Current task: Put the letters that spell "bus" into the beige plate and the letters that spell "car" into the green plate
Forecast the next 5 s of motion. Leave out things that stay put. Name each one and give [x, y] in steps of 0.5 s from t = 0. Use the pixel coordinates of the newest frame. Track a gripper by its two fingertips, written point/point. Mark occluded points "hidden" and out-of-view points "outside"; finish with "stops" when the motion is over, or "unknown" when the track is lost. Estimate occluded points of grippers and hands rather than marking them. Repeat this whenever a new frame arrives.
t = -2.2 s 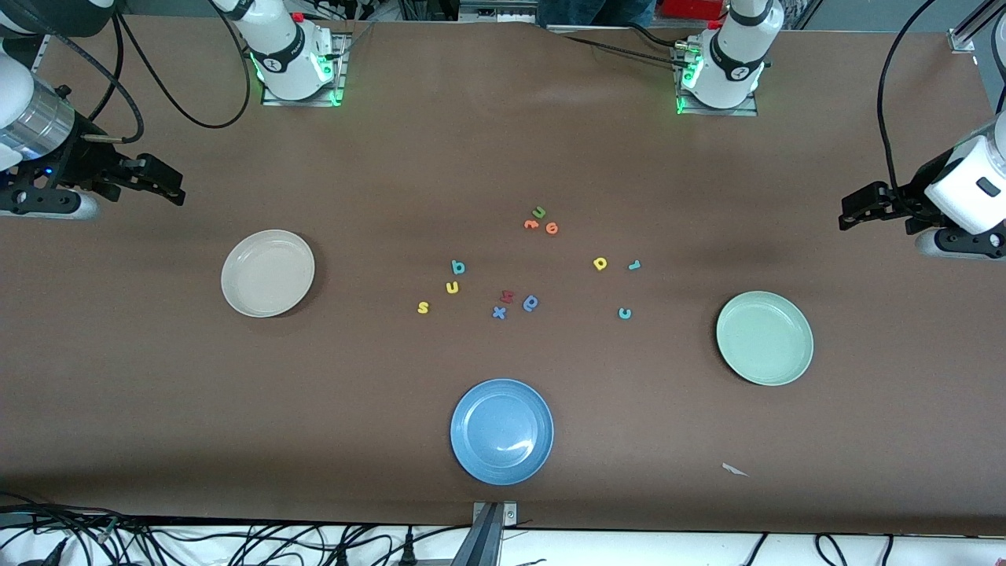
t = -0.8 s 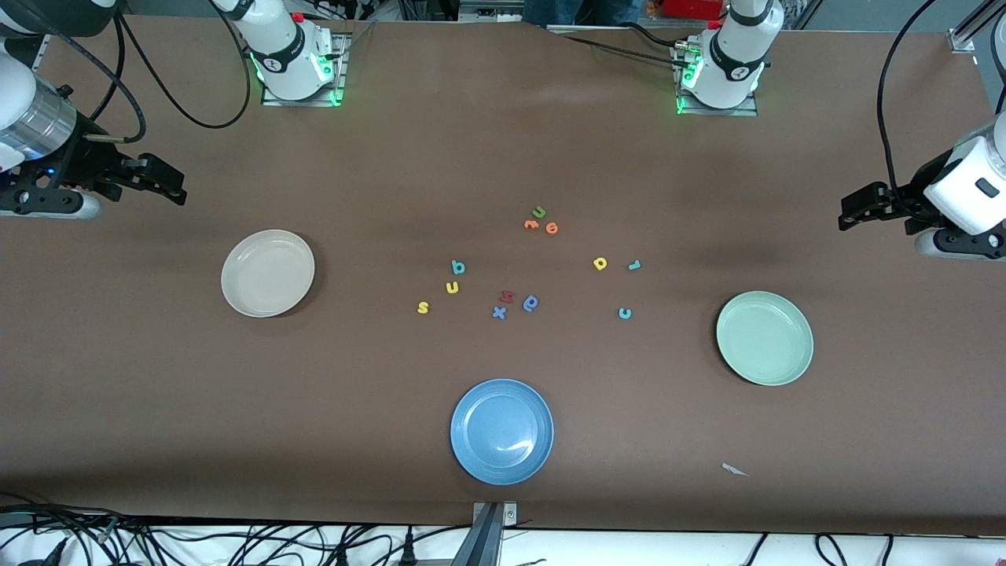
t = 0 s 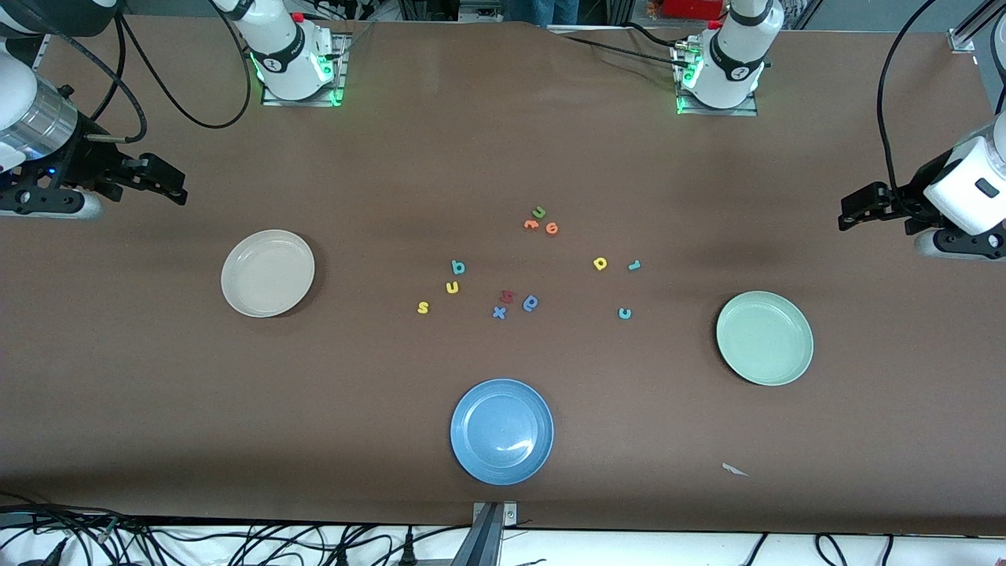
robot's left gripper: [838, 225]/[899, 230] [838, 225]/[899, 230] [838, 225]/[899, 230] [838, 225]/[898, 230] [837, 225]/[898, 230] [837, 225]/[898, 230] [837, 225]/[898, 230] [837, 225]/[898, 230] [837, 225]/[898, 230] [826, 230]/[885, 235] [718, 285]/[769, 292]
robot's right gripper: [123, 197]/[182, 200] [123, 197]/[182, 200] [124, 197]/[182, 200] [124, 197]/[183, 200] [124, 197]/[183, 200] [124, 197]/[183, 200] [124, 197]/[183, 200] [124, 197]/[183, 200] [145, 194]/[203, 195] [250, 221]/[302, 214] [353, 253]/[399, 253]

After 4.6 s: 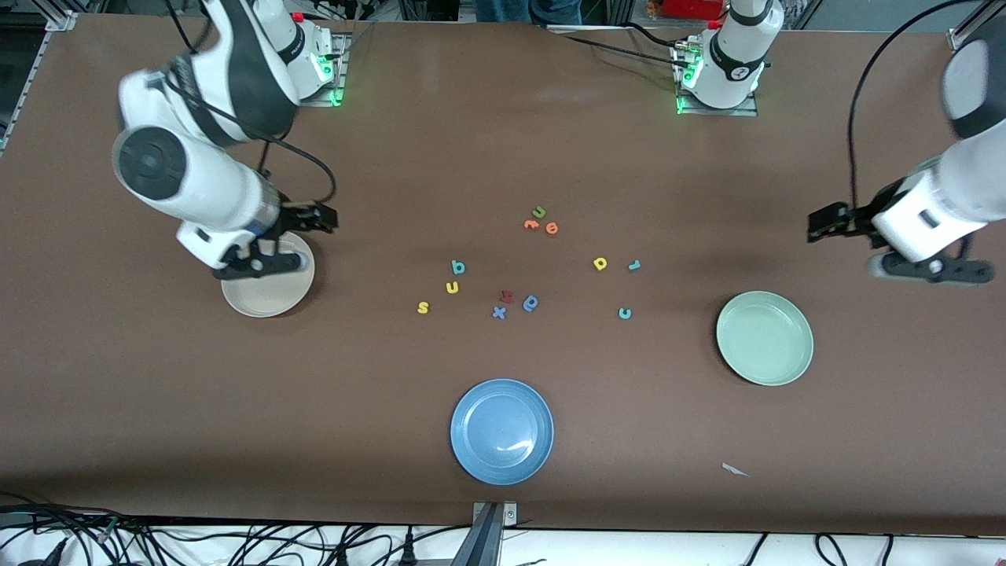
teal letter b: [457, 267] [457, 267] [457, 267] hidden hidden hidden hidden hidden hidden hidden [289, 256]
robot's left gripper: [807, 238]/[865, 244] [697, 296]/[747, 302] [617, 313]/[660, 315] [601, 313]/[640, 314] [603, 308]/[631, 309] [608, 310]/[628, 310] [611, 311]/[624, 311] [613, 313]/[624, 313] [629, 313]/[641, 314] [725, 325]/[738, 328] [750, 325]/[774, 334]
robot's right gripper: [276, 235]/[327, 229] [371, 254]/[416, 255] [419, 262]/[460, 267] [432, 267]/[467, 271] [448, 271]/[460, 272] [433, 276]/[445, 278] [345, 277]/[359, 276] [279, 267]/[292, 265] [268, 269]/[295, 265] [291, 277]/[335, 274] [385, 281]/[418, 284]

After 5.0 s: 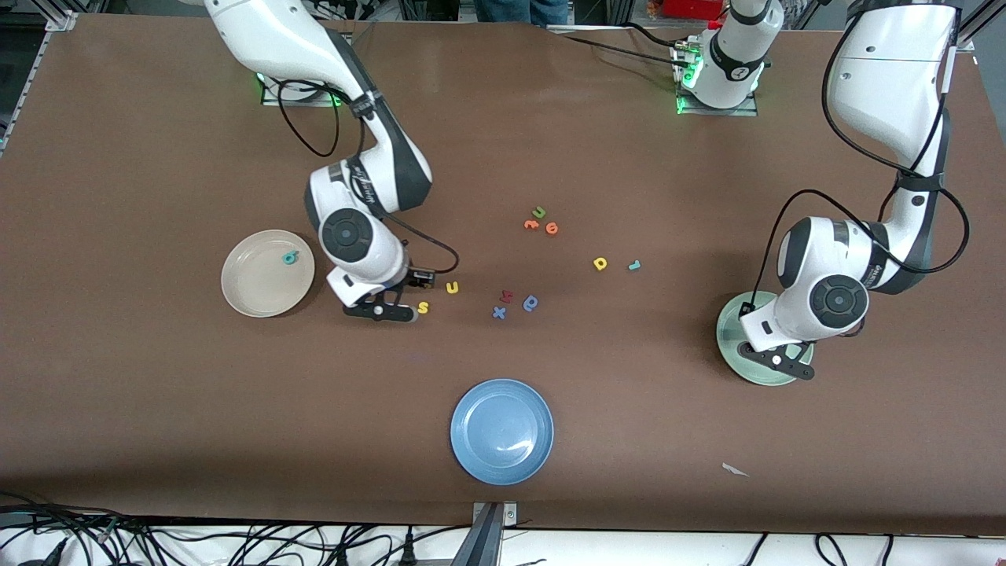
yellow letter u: [451, 286] hidden hidden hidden hidden hidden hidden hidden [272, 269] stops
robot's left gripper: [748, 324]/[774, 334] [700, 320]/[742, 330] [646, 287]/[686, 286] [616, 269]/[653, 264] [616, 265]/[647, 260] [619, 264]/[642, 261] [621, 265]/[638, 262] [623, 265]/[635, 263] [623, 265]/[635, 263] [643, 271]/[655, 270] [727, 302]/[741, 304]
robot's right gripper: [392, 282]/[422, 286] [431, 290]/[454, 294] [442, 288]/[464, 291] [443, 291]/[454, 292] [352, 287]/[365, 286] [273, 273]/[284, 271] [257, 277]/[287, 271] [302, 293]/[346, 285] [376, 308]/[407, 311] [404, 308]/[430, 314] [409, 307]/[433, 311]

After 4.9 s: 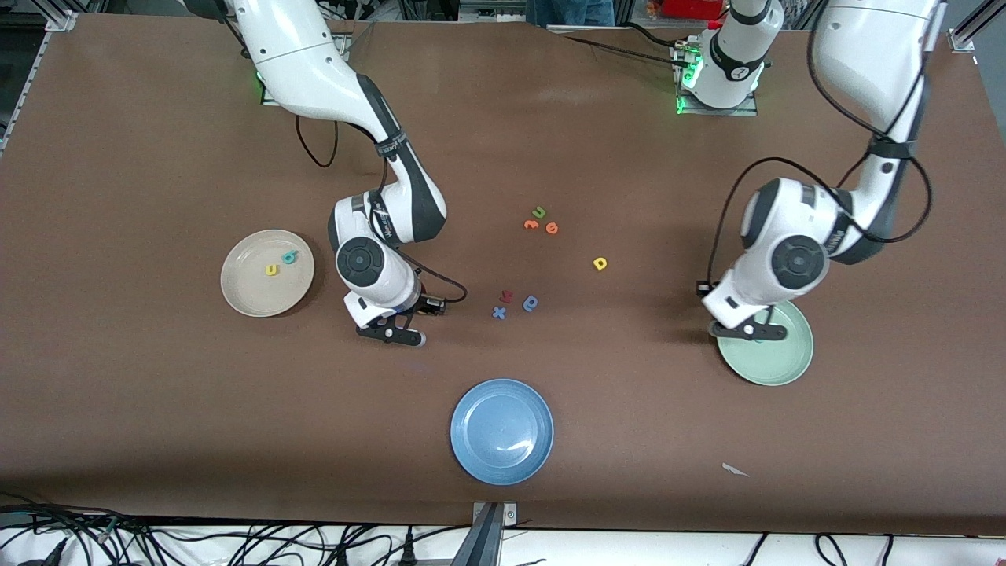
robot's left gripper: [712, 298]/[725, 299] [744, 323]/[765, 326] [685, 328]/[728, 327] [608, 294]/[648, 288] [581, 268]/[615, 259] [584, 265]/[608, 258] [586, 262]/[605, 257] [589, 263]/[600, 259] [622, 282]/[634, 279] [719, 311]/[732, 311] [742, 328]/[763, 333]
robot's right gripper: [410, 307]/[433, 312] [416, 310]/[426, 311] [370, 305]/[380, 305] [263, 285]/[273, 283] [244, 278]/[262, 274] [239, 287]/[284, 277] [317, 269]/[364, 266] [273, 271]/[323, 264] [146, 229]/[205, 225] [107, 207]/[168, 205] [115, 203]/[175, 203]

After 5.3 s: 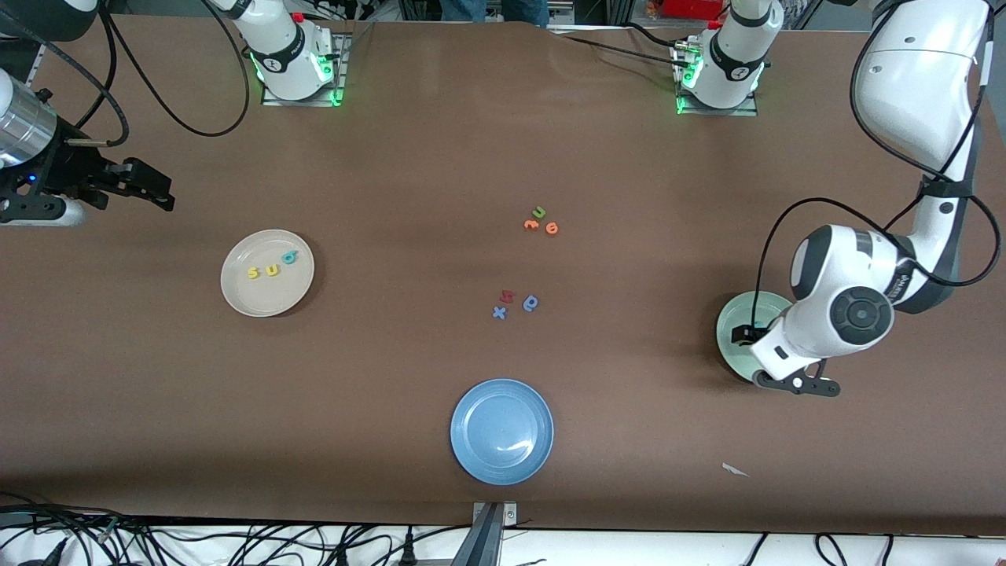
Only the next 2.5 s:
robot's left gripper: [740, 342]/[784, 348] [772, 324]/[824, 327] [833, 279]/[890, 282] [852, 236]/[915, 241] stops

